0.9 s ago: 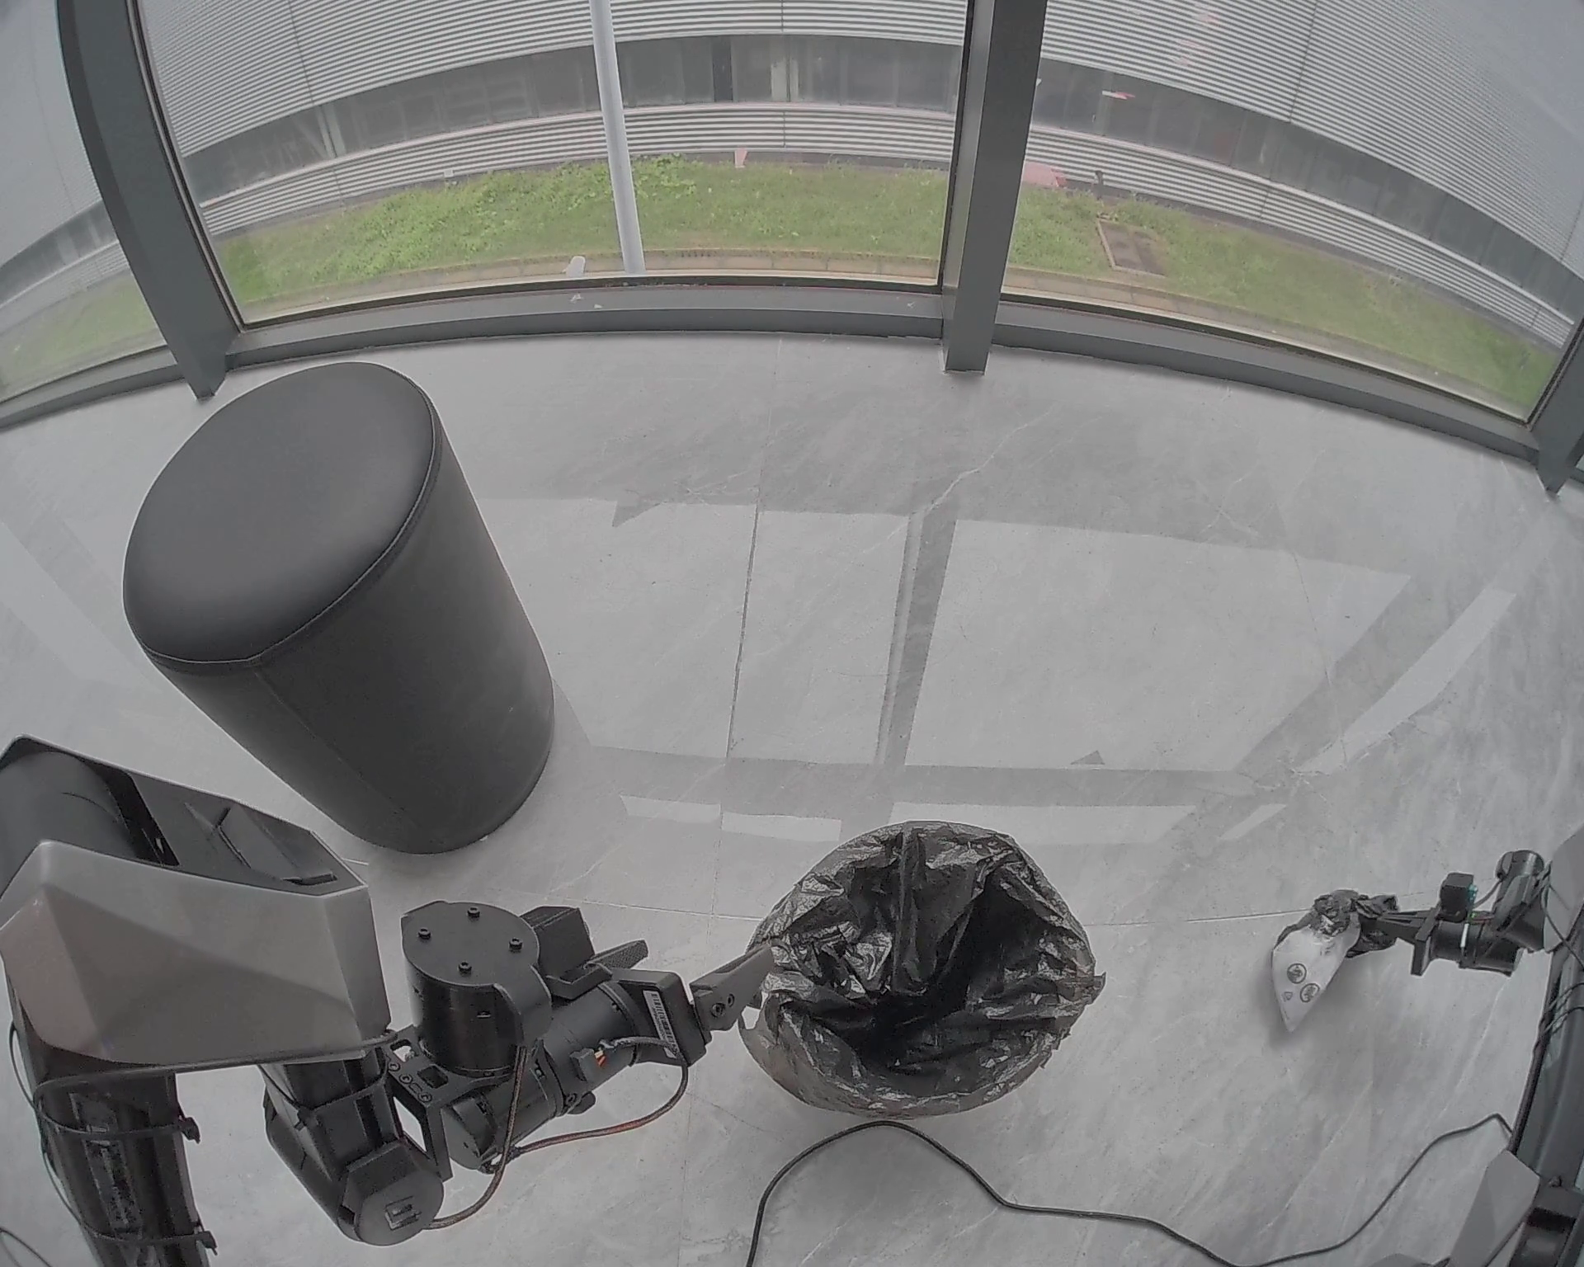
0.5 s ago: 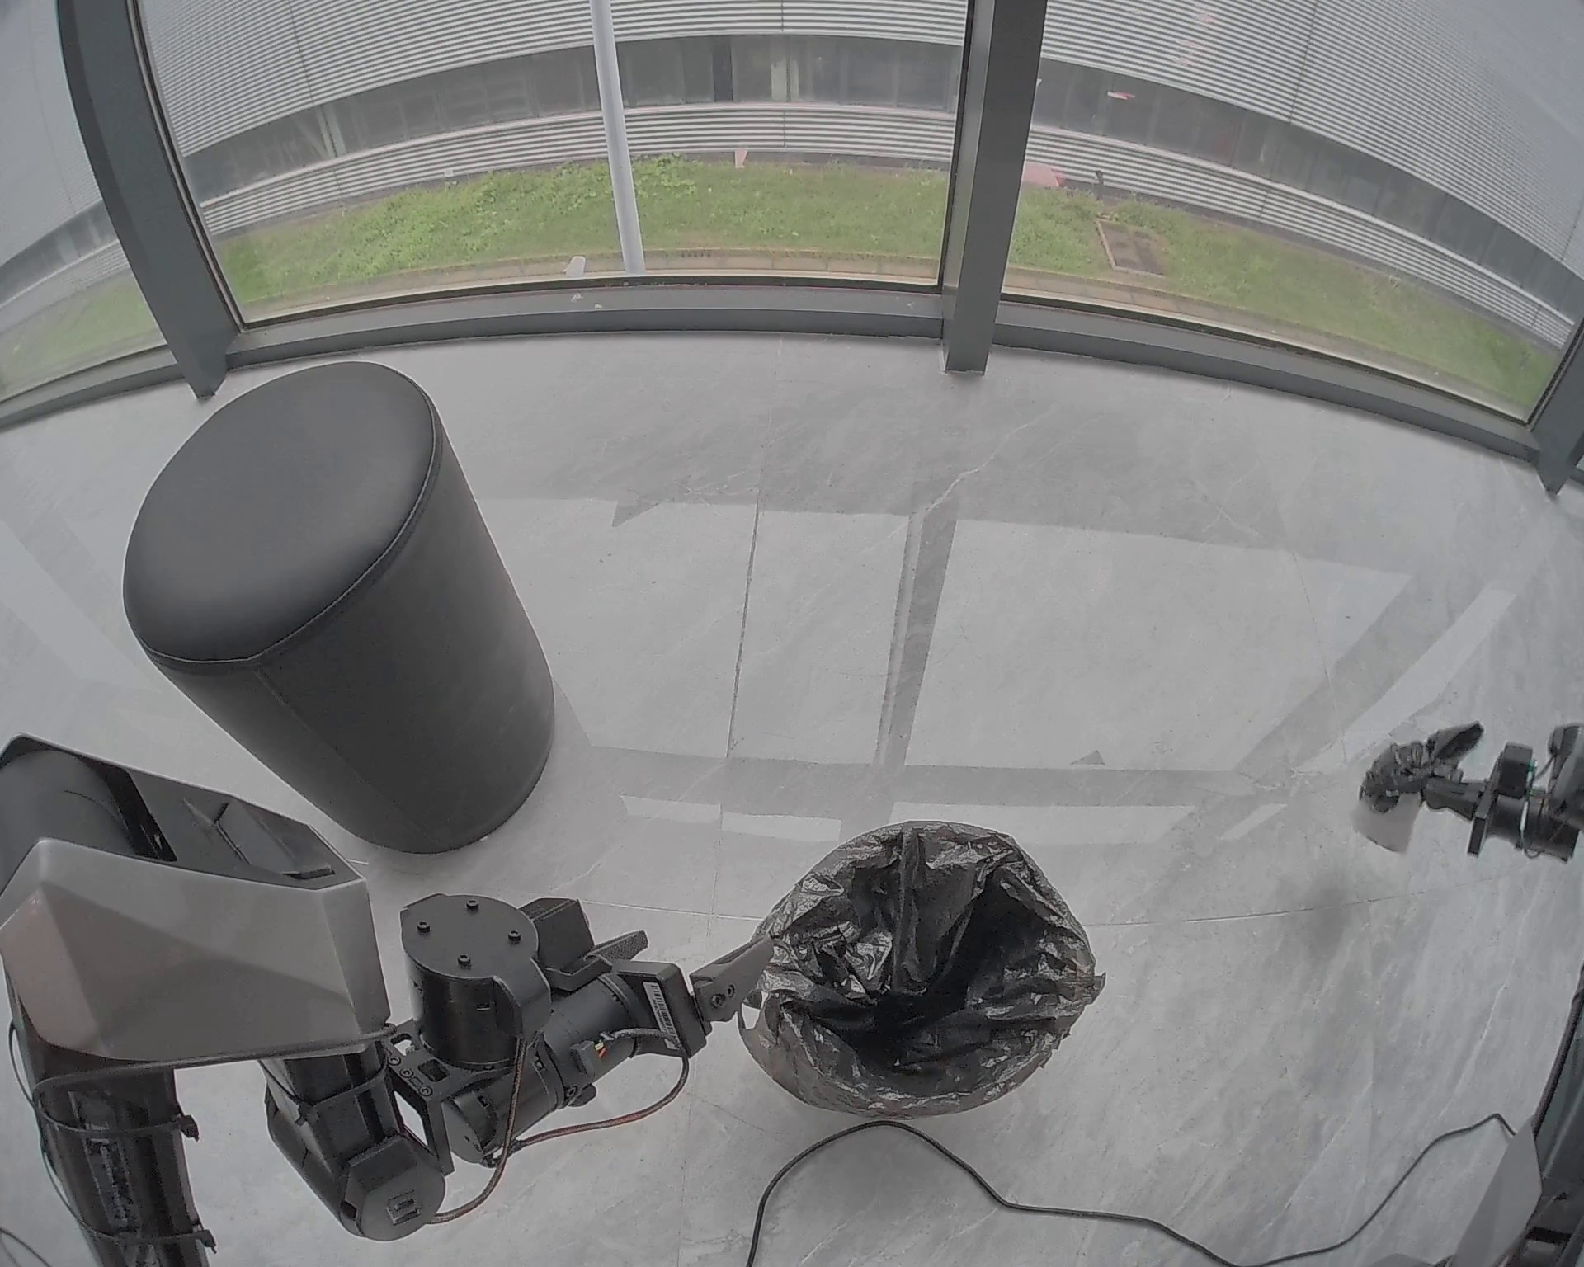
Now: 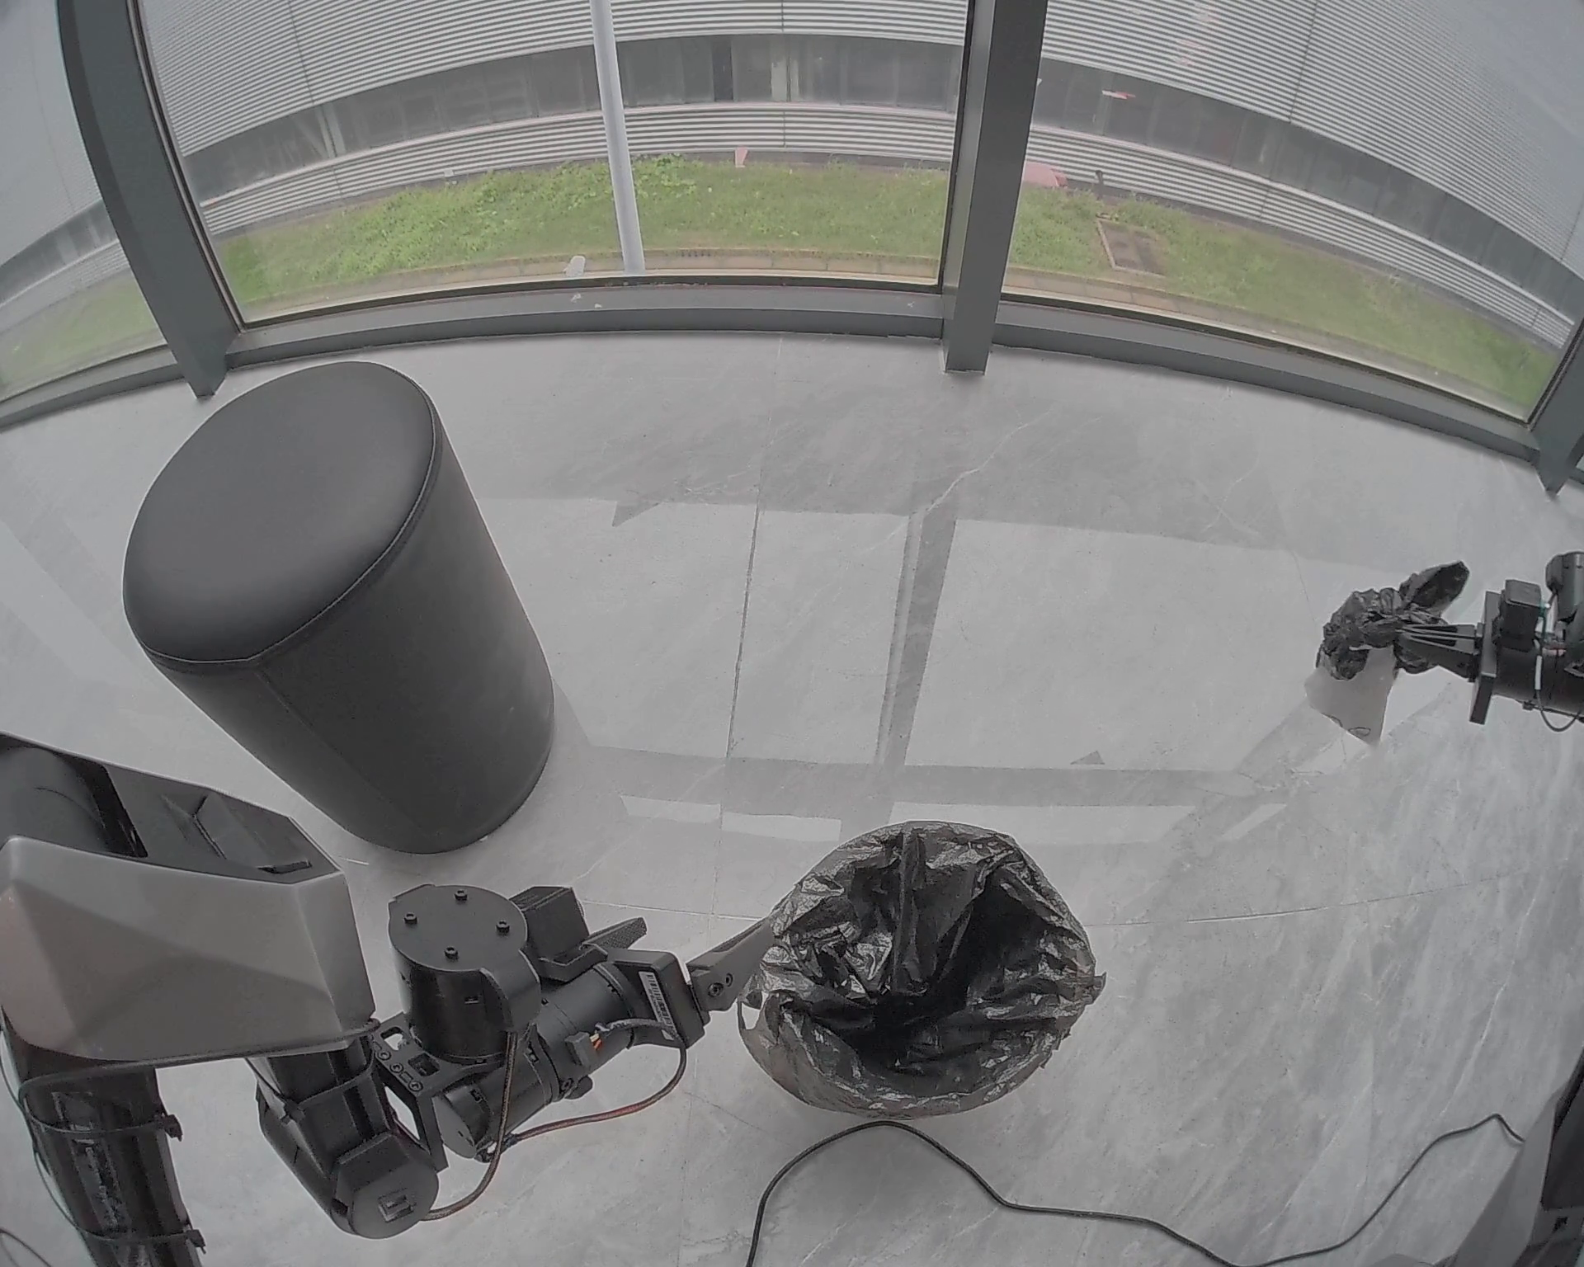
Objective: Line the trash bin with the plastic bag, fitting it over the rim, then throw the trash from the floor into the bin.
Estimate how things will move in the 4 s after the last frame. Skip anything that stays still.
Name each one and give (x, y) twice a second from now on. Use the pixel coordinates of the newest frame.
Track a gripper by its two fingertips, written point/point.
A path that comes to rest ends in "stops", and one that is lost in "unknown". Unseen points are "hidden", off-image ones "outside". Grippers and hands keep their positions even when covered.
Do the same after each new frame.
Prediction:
crumpled black and white trash bag: (1371, 648) (1148, 730) (1006, 911) (922, 1020) stops
robot's left gripper: (648, 932)/(765, 935) (644, 909)/(763, 911) (628, 887)/(745, 887) (626, 879)/(743, 877) (591, 881)/(716, 894) (277, 754)/(367, 736) (112, 845)/(203, 886) (74, 1020)/(178, 1062) (57, 1058)/(162, 1093)
robot's right gripper: (1405, 638)/(1405, 635) (1236, 682)/(1235, 676) (1075, 822)/(1073, 815) (1223, 646)/(1222, 640) (1464, 624)/(1464, 619) outside outside (1495, 1183)/(1497, 1175) (1549, 1024)/(1553, 1021)

